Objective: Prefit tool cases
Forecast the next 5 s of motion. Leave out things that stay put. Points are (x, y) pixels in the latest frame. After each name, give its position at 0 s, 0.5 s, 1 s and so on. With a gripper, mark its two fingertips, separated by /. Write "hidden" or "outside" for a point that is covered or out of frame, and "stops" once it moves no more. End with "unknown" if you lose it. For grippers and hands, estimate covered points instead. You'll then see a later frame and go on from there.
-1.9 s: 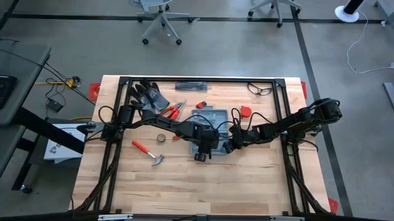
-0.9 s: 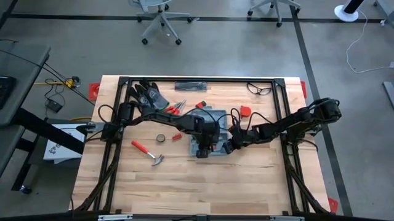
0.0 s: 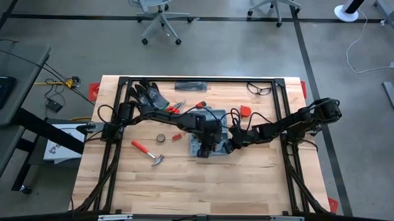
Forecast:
blue-grey tool case: (208, 133) (208, 132) (208, 132) (208, 131) (208, 130) (210, 129) (212, 128) (214, 127) (216, 127) (219, 126) (220, 125)
red bit holder: (212, 147) hidden hidden hidden (212, 144) (214, 143) (217, 142) (215, 138) (207, 130) (198, 123) (193, 118)
robot's left gripper: (213, 145)/(212, 150) (211, 143)/(209, 151) (211, 145)/(211, 149) (209, 146)/(209, 148) (211, 143)/(211, 145) (213, 140)/(213, 141) (215, 140)/(215, 142) (221, 139)/(221, 141) (221, 139)/(221, 141) (207, 127)/(207, 129) (192, 119)/(192, 120)
robot's right gripper: (224, 146)/(224, 146) (224, 146)/(224, 146) (224, 146)/(224, 146) (224, 146)/(224, 146) (225, 145)/(225, 145) (227, 145)/(227, 145) (229, 145)/(229, 145) (231, 145)/(231, 145) (234, 139)/(234, 139) stops

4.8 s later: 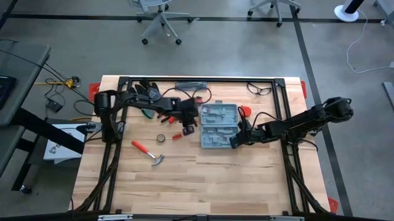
red bit holder: (177, 137) (177, 137) (177, 137) (177, 137) (177, 137) hidden hidden hidden hidden (177, 126) (177, 126)
robot's left gripper: (193, 121)/(193, 123) (191, 116)/(193, 121) (191, 119)/(194, 124) (193, 134)/(195, 138) (194, 132)/(196, 135) (187, 144)/(187, 144) (175, 145)/(175, 145) (177, 129)/(177, 129) (177, 142)/(177, 142) (161, 165)/(161, 165) (163, 160)/(163, 160)
robot's right gripper: (232, 139)/(232, 139) (232, 138)/(232, 138) (229, 138)/(229, 138) (227, 142)/(227, 142) (217, 128)/(217, 128) (220, 130)/(220, 130) (221, 133)/(221, 133) (221, 136)/(221, 136) (222, 138)/(222, 138) (224, 144)/(224, 144) (225, 144)/(225, 144)

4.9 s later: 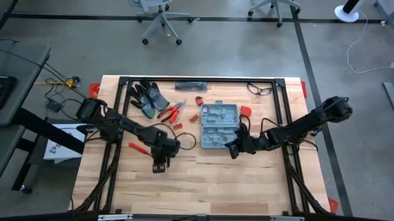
blue-grey tool case: (220, 125) (217, 127) (215, 129) (207, 142) (205, 146) stops
red bit holder: (193, 118) hidden hidden (185, 118) (185, 118) hidden hidden hidden hidden (185, 118) hidden
robot's left gripper: (162, 161)/(162, 161) (180, 143)/(180, 143) (203, 130)/(203, 130) (191, 154)/(191, 154) (194, 148)/(194, 148) (180, 126)/(180, 126) (182, 141)/(182, 141) (187, 136)/(187, 136) (183, 130)/(183, 130) (181, 119)/(181, 123) (179, 123)/(180, 129)
robot's right gripper: (225, 145)/(225, 145) (228, 136)/(228, 136) (224, 139)/(224, 139) (220, 153)/(220, 153) (221, 154)/(221, 154) (220, 150)/(220, 150) (220, 151)/(220, 151) (220, 150)/(220, 150) (220, 145)/(220, 145) (221, 144)/(221, 144) (223, 144)/(223, 144)

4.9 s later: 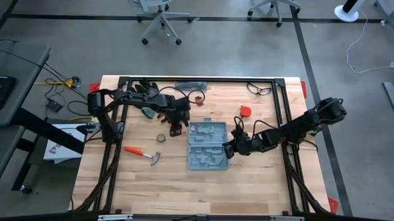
red bit holder: hidden hidden hidden hidden hidden hidden (194, 153) (199, 160) (203, 161) (207, 160) (207, 159)
robot's left gripper: (179, 122)/(180, 129) (178, 123)/(179, 129) (177, 124)/(178, 130) (176, 124)/(178, 130) (176, 128)/(177, 131) (181, 134)/(182, 136) (201, 149)/(201, 151) (198, 161)/(198, 164) (210, 157)/(210, 160) stops

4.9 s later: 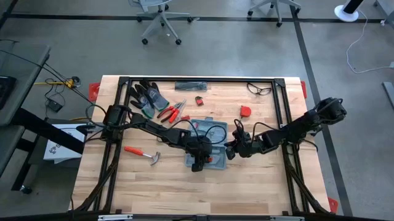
red bit holder: (207, 159) (207, 159) (206, 157) (205, 158) (202, 159) (201, 160) (199, 161) stops
robot's left gripper: (209, 159)/(209, 161) (209, 157)/(209, 160) (208, 155)/(208, 158) (206, 156)/(205, 159) (203, 157)/(203, 160) (202, 156)/(200, 161) (200, 156)/(198, 162) (200, 156)/(197, 163) (199, 149)/(197, 156) (184, 134)/(186, 139) (174, 146)/(175, 149)
robot's right gripper: (225, 145)/(225, 145) (225, 144)/(225, 144) (225, 144)/(225, 144) (225, 144)/(225, 144) (221, 146)/(221, 146) (221, 146)/(221, 146) (222, 147)/(222, 147) (223, 147)/(223, 147) (223, 148)/(223, 148) (211, 147)/(211, 147) (210, 159)/(210, 159)

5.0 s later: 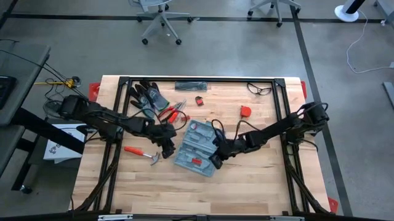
blue-grey tool case: (200, 148) (200, 147) (202, 141) (204, 140) (206, 140) (208, 140) (208, 140) (208, 140) (205, 142) stops
red bit holder: (196, 161) (200, 160) (206, 154) (208, 153) (210, 153) (211, 153) (212, 153) (211, 153) (209, 156) stops
robot's left gripper: (174, 146)/(175, 149) (178, 156)/(179, 160) (185, 156)/(185, 159) (186, 153)/(187, 156) (199, 146)/(199, 150) (214, 151)/(214, 154) (213, 149)/(213, 151) (213, 150)/(213, 150) (209, 155)/(209, 155) (209, 153)/(209, 153) (212, 152)/(212, 152)
robot's right gripper: (210, 159)/(210, 159) (212, 156)/(212, 156) (210, 149)/(210, 149) (212, 150)/(212, 150) (212, 150)/(212, 150) (216, 150)/(216, 150) (217, 151)/(217, 151) (217, 151)/(217, 151) (215, 155)/(215, 155) stops

